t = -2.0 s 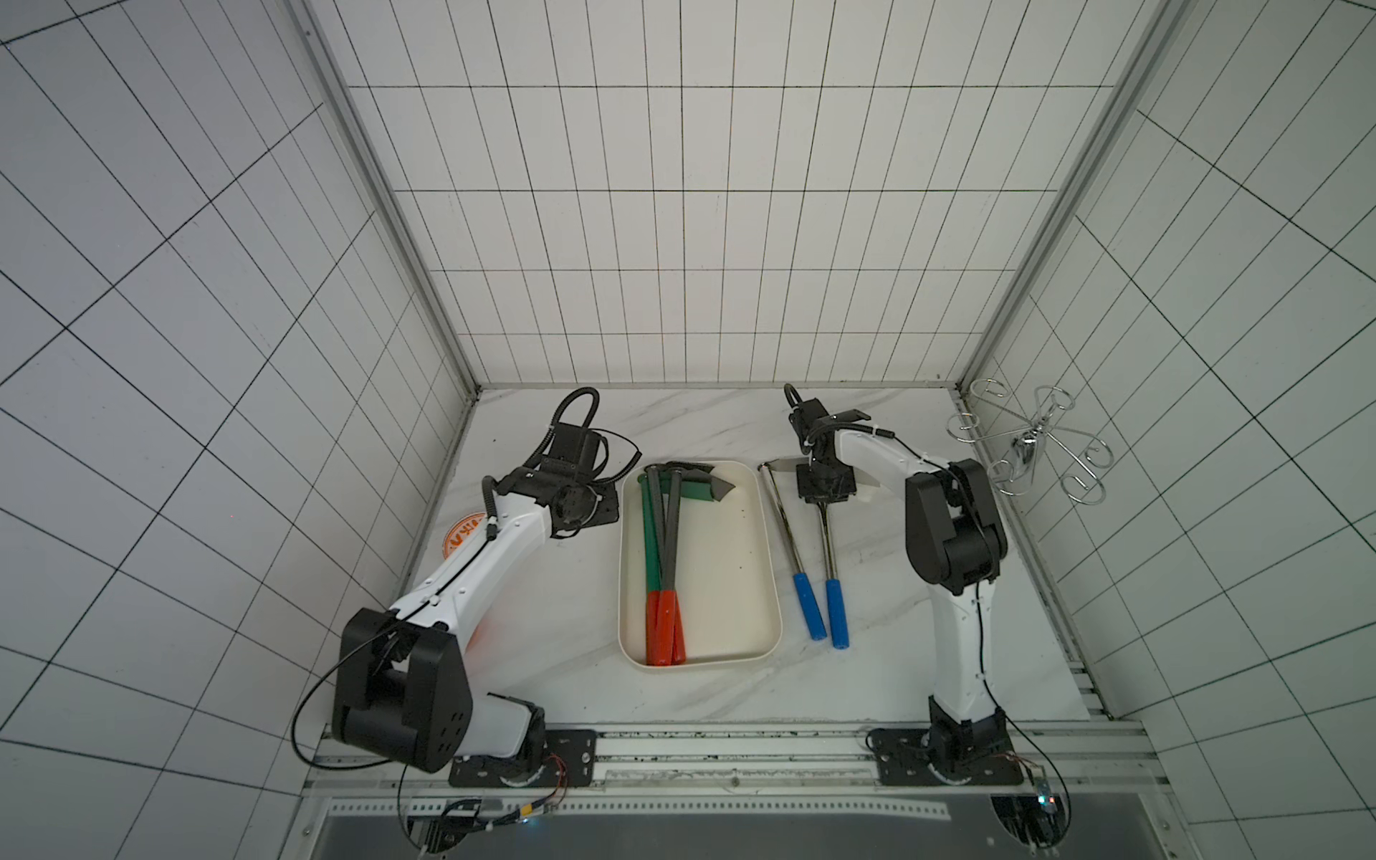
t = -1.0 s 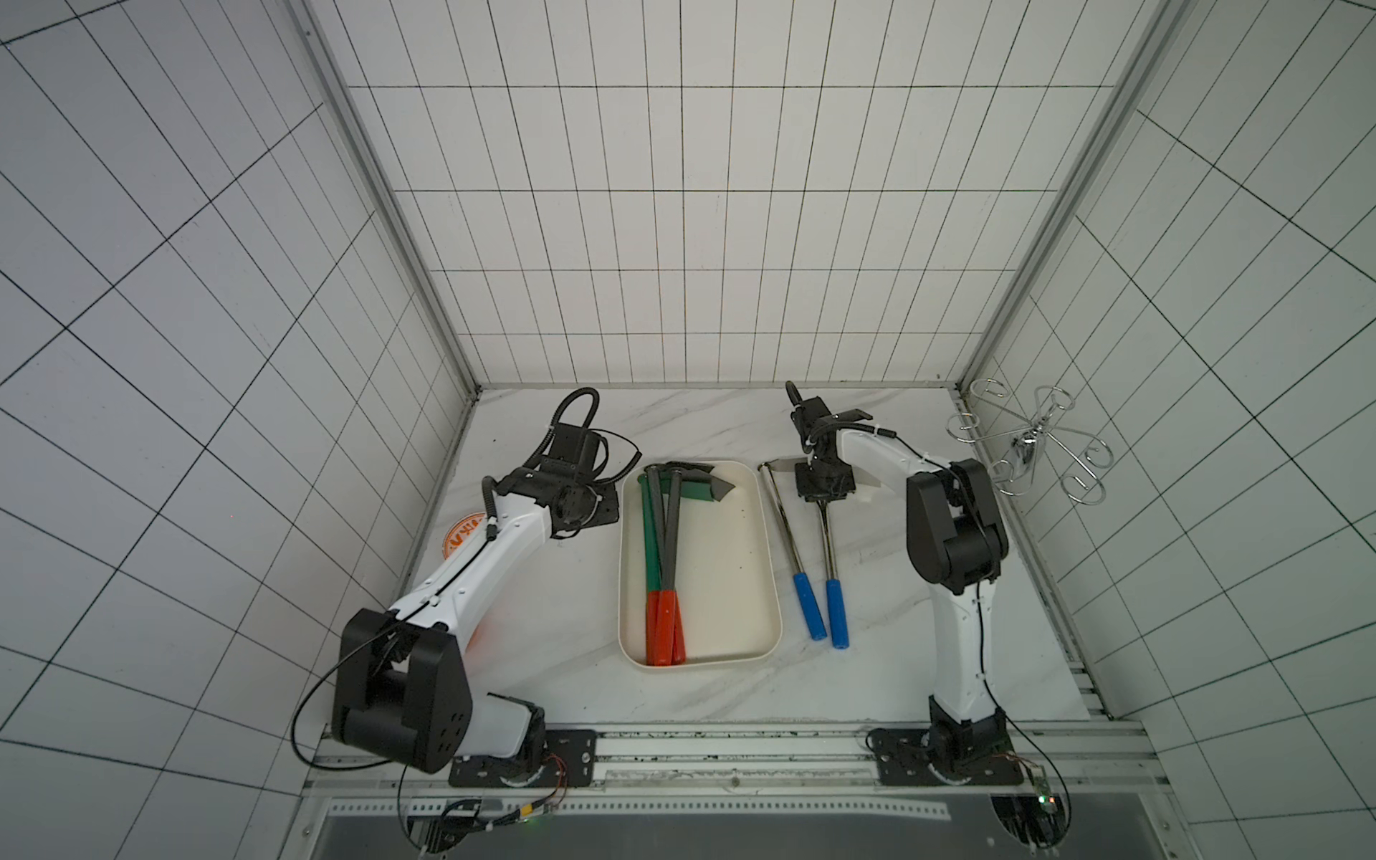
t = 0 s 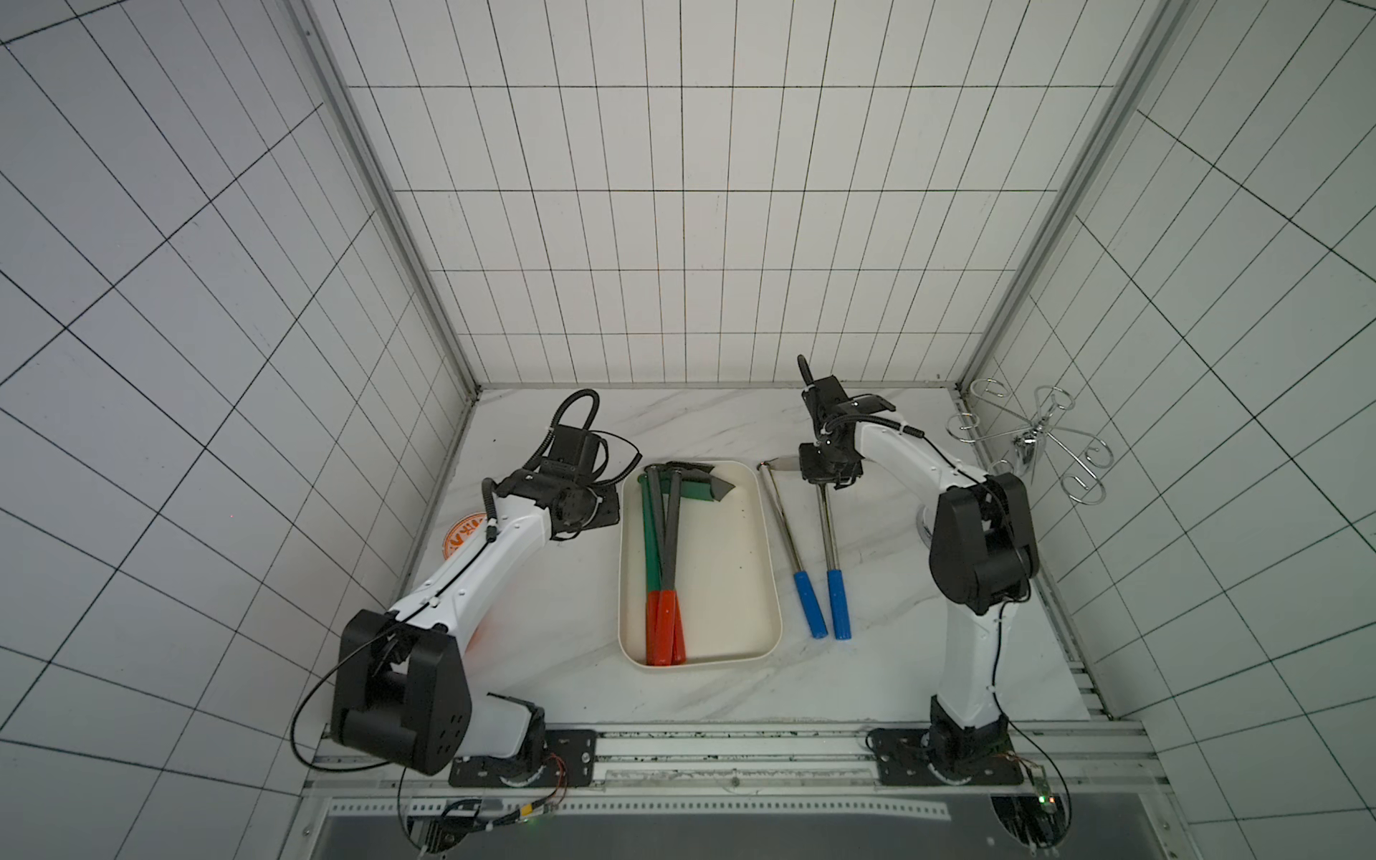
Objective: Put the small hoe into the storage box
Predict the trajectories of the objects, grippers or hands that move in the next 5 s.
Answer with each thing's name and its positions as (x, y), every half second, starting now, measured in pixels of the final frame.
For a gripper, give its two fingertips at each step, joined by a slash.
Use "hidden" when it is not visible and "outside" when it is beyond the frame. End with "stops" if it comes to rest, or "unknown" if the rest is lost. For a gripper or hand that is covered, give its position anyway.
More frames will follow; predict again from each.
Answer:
blue-handled steel hoe: (834, 546) (830, 549) (820, 552) (807, 543) (793, 531) (787, 526) (781, 520) (770, 520) (756, 522) (743, 522) (741, 518)
robot's left gripper: (593, 513)/(615, 508) (596, 512)/(618, 508) (603, 504)/(625, 500) (613, 503)/(635, 500) (719, 498)/(740, 504) (762, 503)/(784, 517) (789, 513)/(802, 520) (779, 513)/(788, 516) (759, 520)/(770, 526) (745, 517)/(756, 522) (739, 513)/(752, 519)
robot's right gripper: (814, 475)/(824, 475) (814, 470)/(825, 471) (814, 488)/(824, 488) (797, 467)/(806, 468) (790, 454)/(798, 455) (784, 446)/(792, 447) (779, 442)/(786, 443) (779, 436)/(788, 439) (759, 438)/(783, 444) (756, 436)/(774, 442) (749, 435)/(759, 439)

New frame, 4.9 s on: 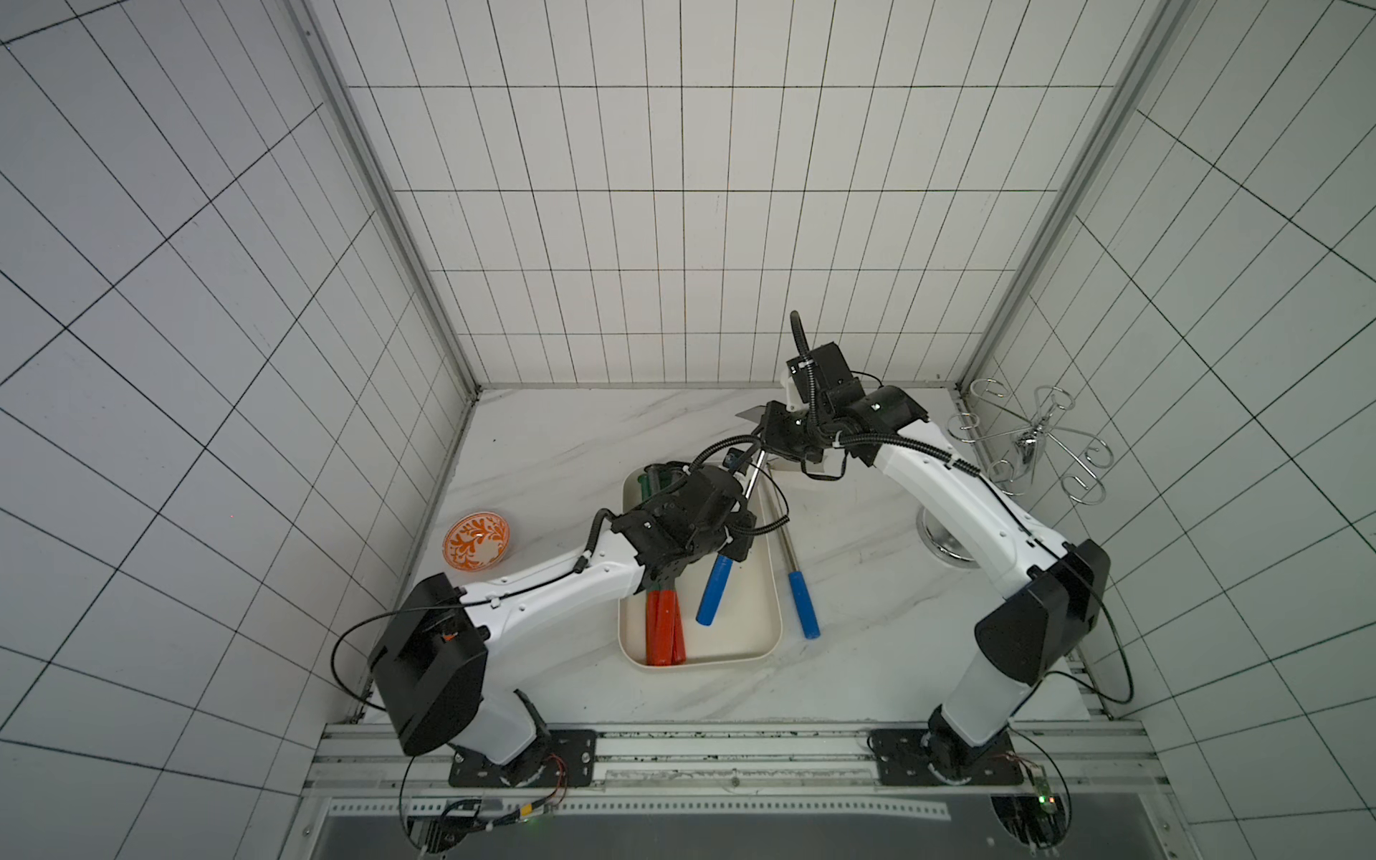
blue-handled steel hoe: (740, 520) (746, 514) (738, 527) (724, 544) (720, 547) (715, 555) (712, 560) (712, 564) (713, 566) (722, 568) (730, 570)
robot's left gripper: (743, 515)/(755, 520) (705, 474)/(737, 488) (602, 470)/(634, 472) (595, 513)/(625, 513) (599, 524)/(626, 524) (606, 524)/(630, 524) stops
robot's right gripper: (751, 436)/(761, 440) (759, 430)/(768, 433) (743, 443)/(750, 447) (731, 456)/(736, 459) (725, 462)/(730, 466) (719, 470)/(725, 473) (717, 473)/(723, 477) (715, 480)/(720, 484) (716, 489)/(722, 492) (729, 506)/(741, 510) (731, 502)/(738, 505)

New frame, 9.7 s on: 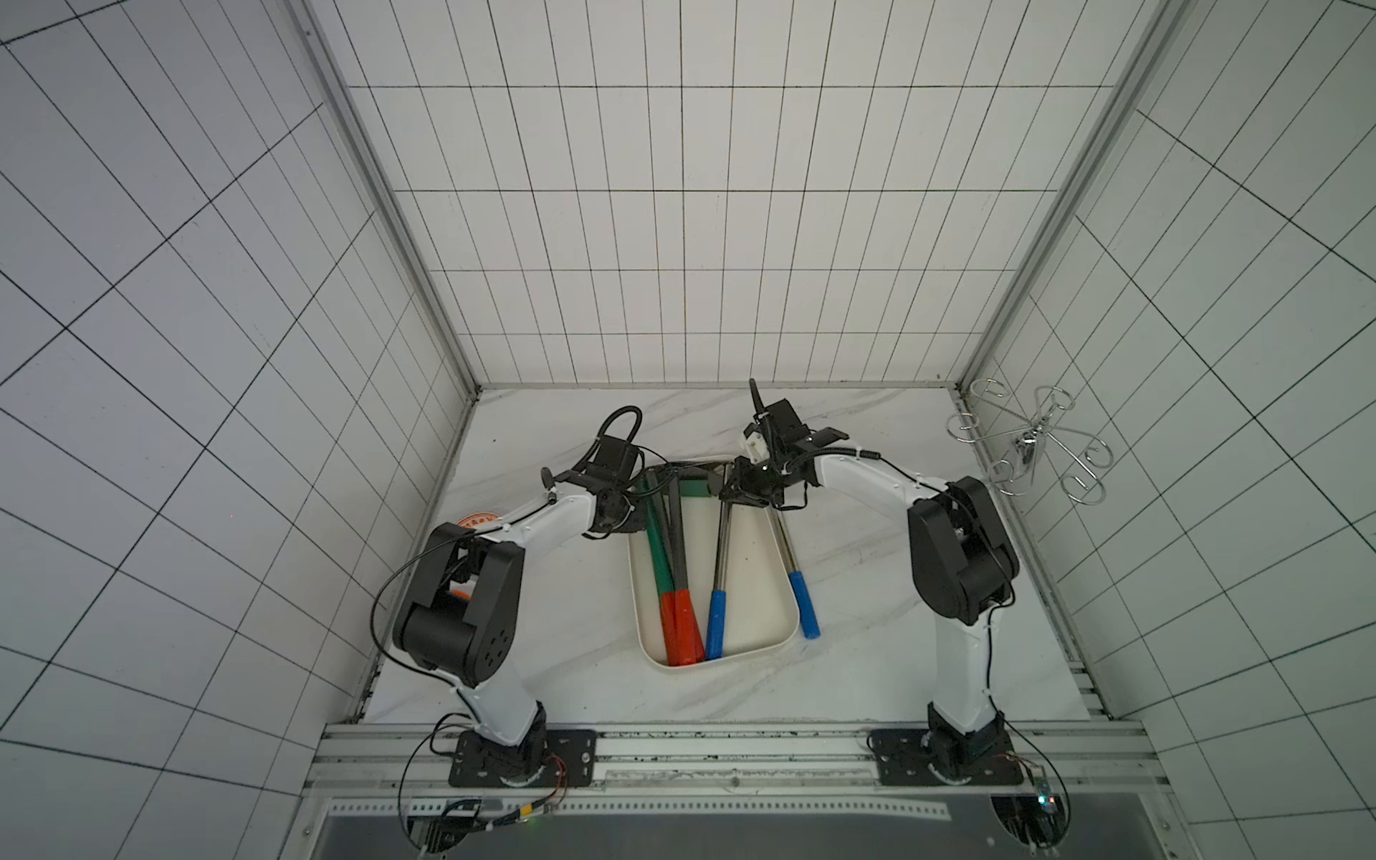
blue-handled steel hoe: (791, 548) (791, 548) (791, 548) (791, 548) (791, 548) (791, 548) (791, 548) (791, 548) (791, 548) (791, 541) (786, 485)
robot's left gripper: (627, 519)/(637, 519) (629, 518)/(639, 518) (629, 518)/(639, 518) (633, 516)/(642, 516) (640, 506)/(646, 506) (630, 502)/(633, 502) (612, 467)/(637, 467) (593, 472)/(620, 472) (591, 471)/(619, 471) (591, 470)/(620, 470) (636, 478)/(663, 479)
robot's right gripper: (722, 493)/(729, 496) (730, 499)/(741, 502) (730, 500)/(741, 502) (751, 481)/(765, 483) (778, 460)/(792, 464) (782, 480)/(797, 483) (785, 492)/(802, 495) (774, 524)/(793, 525) (771, 522)/(790, 521) (777, 516)/(787, 516) (792, 440)/(801, 442)

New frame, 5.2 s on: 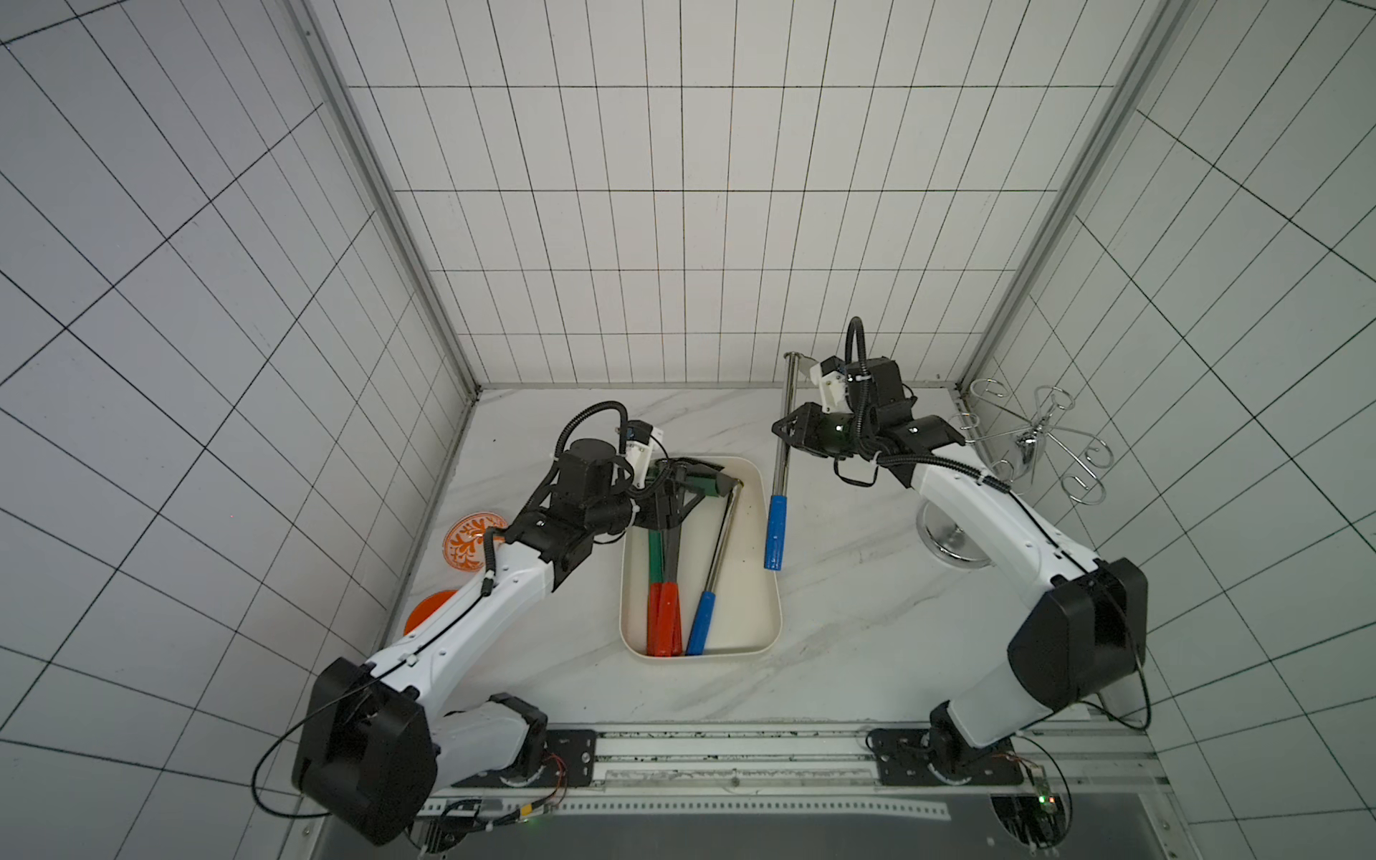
blue-handled steel hoe: (785, 462) (755, 456) (746, 458) (739, 466) (736, 475) (755, 460) (746, 487) (734, 506) (721, 523) (716, 531) (714, 535)
robot's left gripper: (679, 488)/(703, 492) (732, 500)/(752, 504) (744, 507)/(758, 511) (736, 524)/(747, 526) (724, 520)/(739, 525) (672, 478)/(707, 488) (605, 484)/(641, 484) (603, 510)/(638, 511) (608, 523)/(638, 523) stops
robot's right gripper: (774, 427)/(781, 429) (749, 420)/(753, 423) (738, 424)/(740, 427) (737, 442)/(745, 448) (737, 437)/(748, 442) (748, 420)/(754, 423) (738, 443)/(740, 446) (721, 474)/(722, 478) (710, 484)/(711, 488) (706, 488)/(707, 492) (702, 494)/(704, 498)

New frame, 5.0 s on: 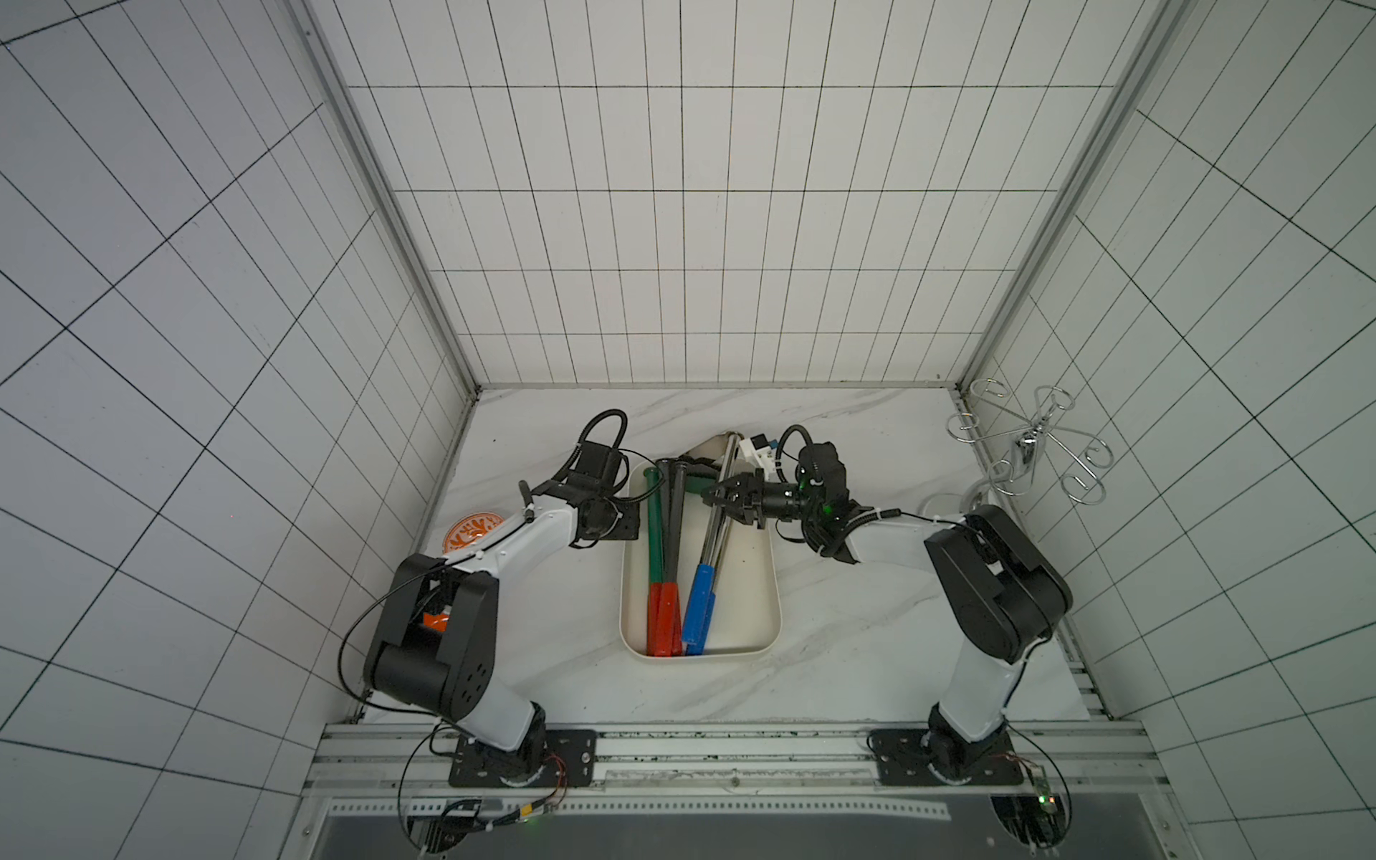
robot's left gripper: (611, 524)/(639, 524) (613, 525)/(640, 525) (614, 523)/(640, 522) (614, 522)/(640, 522) (615, 522)/(640, 521) (615, 522)/(640, 521) (615, 522)/(640, 521) (615, 522)/(640, 521) (617, 507)/(649, 507) (555, 461)/(603, 456) (522, 501)/(569, 487)
robot's right gripper: (702, 494)/(704, 498) (696, 501)/(697, 505) (711, 515)/(715, 518) (704, 504)/(707, 508) (696, 502)/(698, 506) (700, 517)/(706, 524) (707, 510)/(720, 518) (719, 505)/(736, 512) (752, 463)/(775, 466) (804, 460)/(841, 454) (889, 459)/(940, 467)

